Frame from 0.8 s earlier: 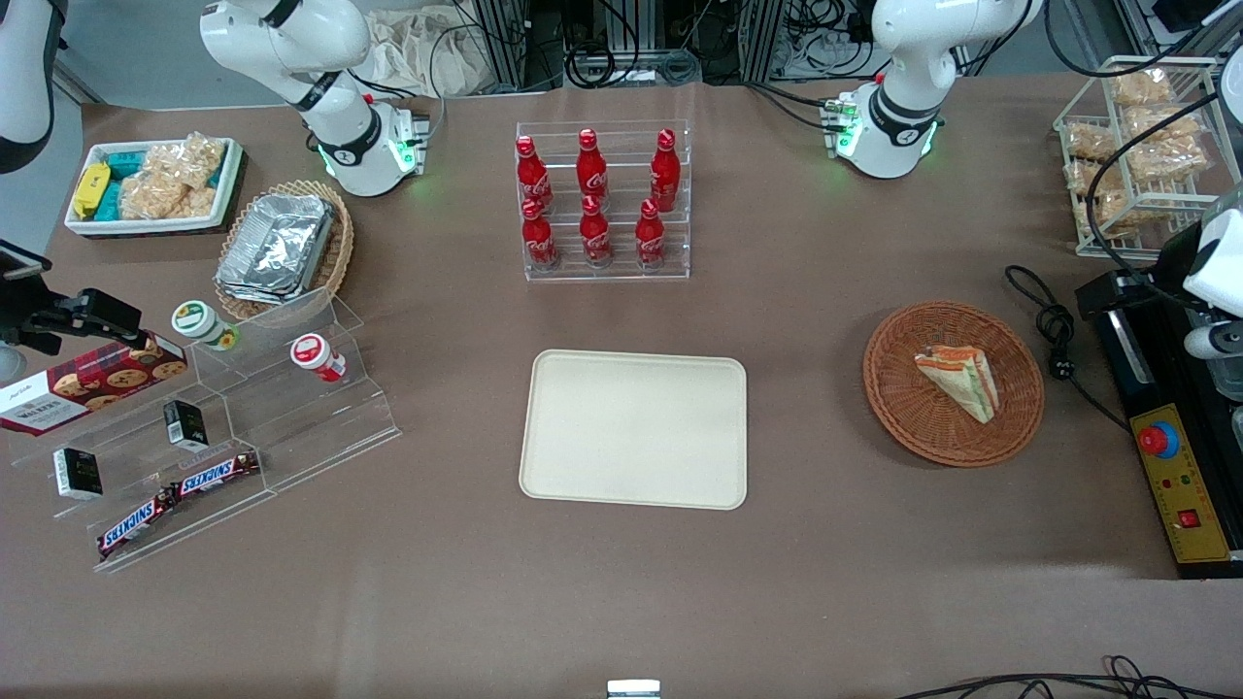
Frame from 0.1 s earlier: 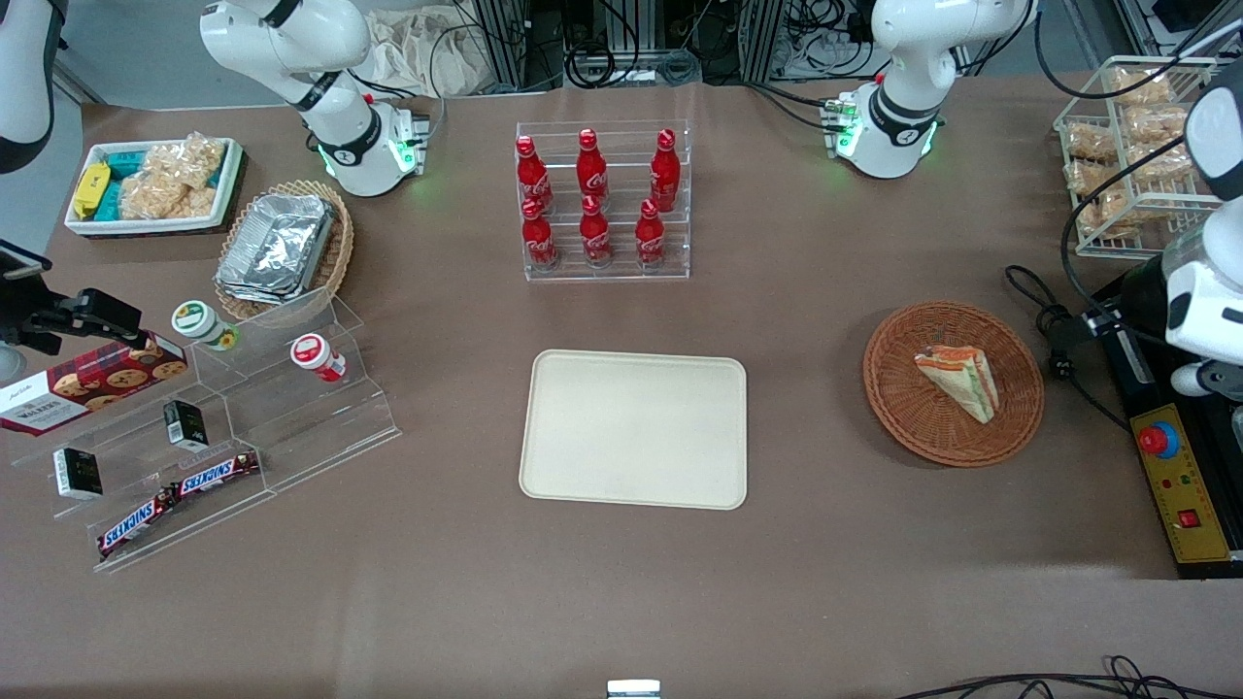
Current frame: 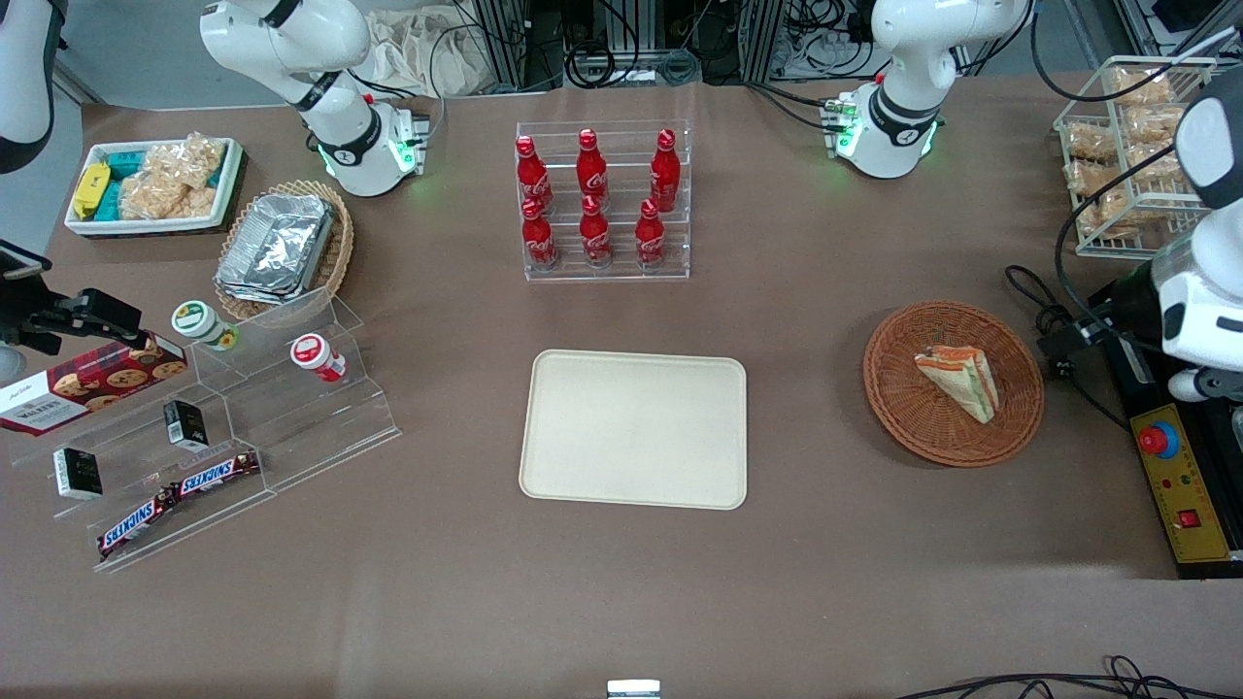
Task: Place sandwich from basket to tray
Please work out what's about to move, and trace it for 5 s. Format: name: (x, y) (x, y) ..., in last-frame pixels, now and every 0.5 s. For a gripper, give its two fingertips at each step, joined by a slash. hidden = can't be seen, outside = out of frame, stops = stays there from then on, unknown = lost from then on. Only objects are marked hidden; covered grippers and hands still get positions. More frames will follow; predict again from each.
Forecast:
triangular sandwich: (961, 379) (961, 379) (961, 379) (960, 376) (959, 377) (959, 378) (959, 376) (962, 378) (980, 369) (994, 357) hidden
gripper: (1052, 359)/(1111, 327) (1014, 409)/(1037, 358) (974, 418)/(990, 367) (967, 396)/(987, 349) (978, 391)/(999, 343) (971, 383)/(994, 336) (963, 393)/(985, 348) (974, 388)/(983, 369) (1026, 384)/(1030, 374) (952, 362)/(962, 354) (747, 400)/(757, 397)

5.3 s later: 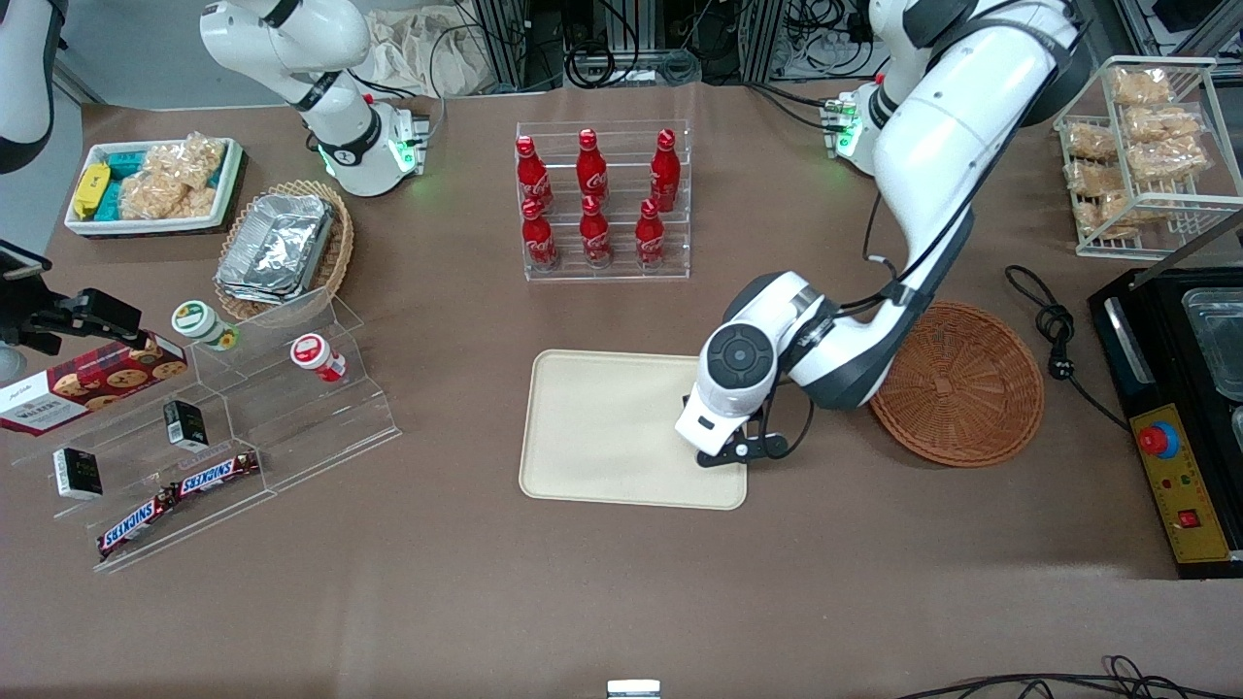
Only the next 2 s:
gripper: (721, 415)/(731, 413) (710, 435)/(726, 433) (713, 444)/(769, 431) (850, 426)/(912, 398) (974, 343)/(1044, 325)

